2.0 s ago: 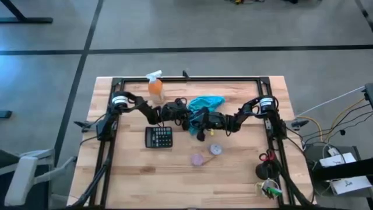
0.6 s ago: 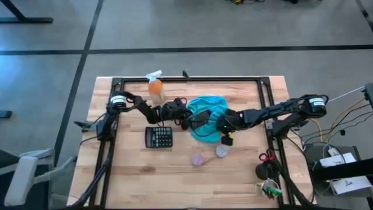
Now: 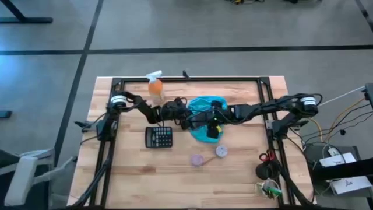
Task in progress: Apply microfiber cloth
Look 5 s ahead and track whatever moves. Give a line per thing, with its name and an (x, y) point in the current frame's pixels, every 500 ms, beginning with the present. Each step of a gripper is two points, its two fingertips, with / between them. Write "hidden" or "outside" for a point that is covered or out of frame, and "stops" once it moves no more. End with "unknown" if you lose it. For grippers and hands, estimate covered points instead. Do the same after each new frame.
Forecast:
smartphone with pink case: (199, 120) (199, 120) (199, 120) (198, 120) (198, 119) (198, 118) (198, 117) (198, 113) (199, 110) stops
left gripper: (194, 116)/(192, 120) (194, 116)/(192, 120) (194, 116)/(192, 120) (194, 116)/(192, 120) (194, 115)/(192, 119) (194, 115)/(192, 119) (194, 114)/(192, 118) (192, 114)/(191, 118) (189, 110)/(188, 113) stops
right gripper: (205, 117)/(206, 121) (212, 112)/(213, 116) (206, 116)/(207, 120) (199, 118)/(200, 121) (194, 120)/(195, 123) (192, 119)/(193, 122) (190, 117)/(192, 120) (192, 109)/(194, 113) (200, 101)/(202, 106) (203, 102)/(205, 106) (206, 102)/(208, 106)

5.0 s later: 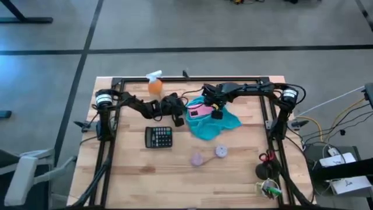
turquoise microfiber cloth: (212, 118) (210, 118) (209, 118) (208, 118) (205, 118) (203, 118) (203, 117) (204, 117) (205, 116) (206, 116) (208, 116)
right gripper: (206, 102)/(208, 106) (196, 103)/(198, 107) (206, 101)/(208, 105) (210, 104)/(212, 108) (202, 106)/(204, 110) (196, 107)/(198, 111) (197, 111)/(199, 115) (200, 114)/(202, 118) (201, 110)/(202, 115) (207, 108)/(208, 115) (214, 107)/(213, 114)

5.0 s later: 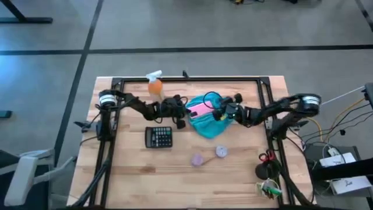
smartphone with pink case: (200, 109) (200, 109) (200, 109) (200, 110) (199, 111) (198, 114) (194, 119) (195, 118) (196, 117) (222, 114) (245, 121)
right gripper: (214, 107)/(213, 114) (211, 105)/(211, 113) (207, 104)/(209, 113) (204, 104)/(206, 114) (202, 107)/(203, 116) (201, 113)/(198, 121) (195, 121)/(192, 127) (193, 116)/(192, 121) (190, 110)/(192, 115) (218, 107)/(220, 110) (243, 112)/(246, 114)

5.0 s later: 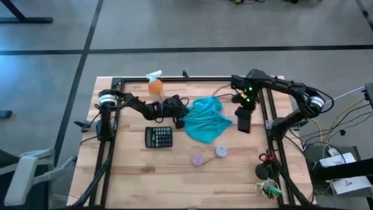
smartphone with pink case: (245, 121) (248, 125) (252, 128) (253, 128) (253, 127) (253, 126) (254, 124) (255, 124) (253, 127) stops
right gripper: (243, 112)/(246, 114) (246, 115)/(249, 116) (249, 120)/(253, 120) (250, 125)/(254, 123) (248, 124)/(253, 122) (246, 122)/(251, 120) (245, 120)/(251, 117) (244, 120)/(252, 116) (239, 120)/(251, 116) (226, 114)/(234, 115) (213, 108)/(217, 114)

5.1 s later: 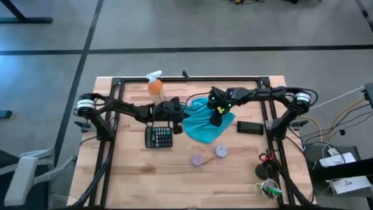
turquoise microfiber cloth: (206, 120) (204, 118) (207, 111) (230, 98) (240, 83) (234, 85) (217, 100) (192, 113) (173, 117) (172, 112) (172, 109)
left gripper: (190, 115)/(186, 118) (183, 118)/(181, 121) (184, 118)/(182, 121) (181, 121)/(180, 124) (183, 121)/(181, 123) (181, 119)/(179, 122) (172, 110)/(171, 117) (169, 110)/(169, 118) (170, 112)/(171, 119) (169, 108)/(170, 114) (169, 105)/(170, 110)
right gripper: (210, 107)/(214, 114) (196, 106)/(199, 109) (202, 98)/(205, 101) (229, 85)/(231, 88) (237, 80)/(238, 83) (232, 86)/(234, 90) (217, 98)/(218, 102) (191, 106)/(193, 110) (171, 108)/(172, 112) (169, 106)/(170, 109) (171, 105)/(171, 110)

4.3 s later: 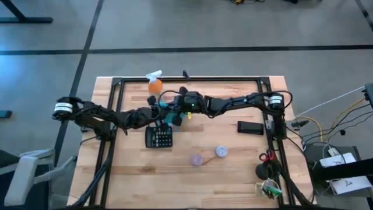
turquoise microfiber cloth: (173, 113) (172, 110) (172, 107) (172, 103) (165, 102) (157, 100) (150, 98) stops
orange spray bottle: (156, 88) (156, 87) (157, 86) (157, 86) (150, 83) (142, 81) (134, 79) stops
left gripper: (169, 109)/(170, 116) (169, 106)/(170, 112) (169, 103)/(171, 108) (169, 100)/(171, 104) (163, 100)/(165, 104) (157, 100)/(159, 104) (152, 100)/(153, 104) (149, 96)/(153, 101) (146, 91)/(153, 98) (144, 87)/(152, 95) (143, 87)/(151, 94)
right gripper: (168, 106)/(169, 109) (170, 105)/(171, 110) (172, 105)/(172, 111) (174, 105)/(174, 112) (176, 106)/(176, 114) (178, 108)/(179, 115) (180, 109)/(181, 117) (174, 116)/(175, 124) (168, 124)/(170, 132) (163, 129)/(165, 138) (163, 129)/(165, 137)

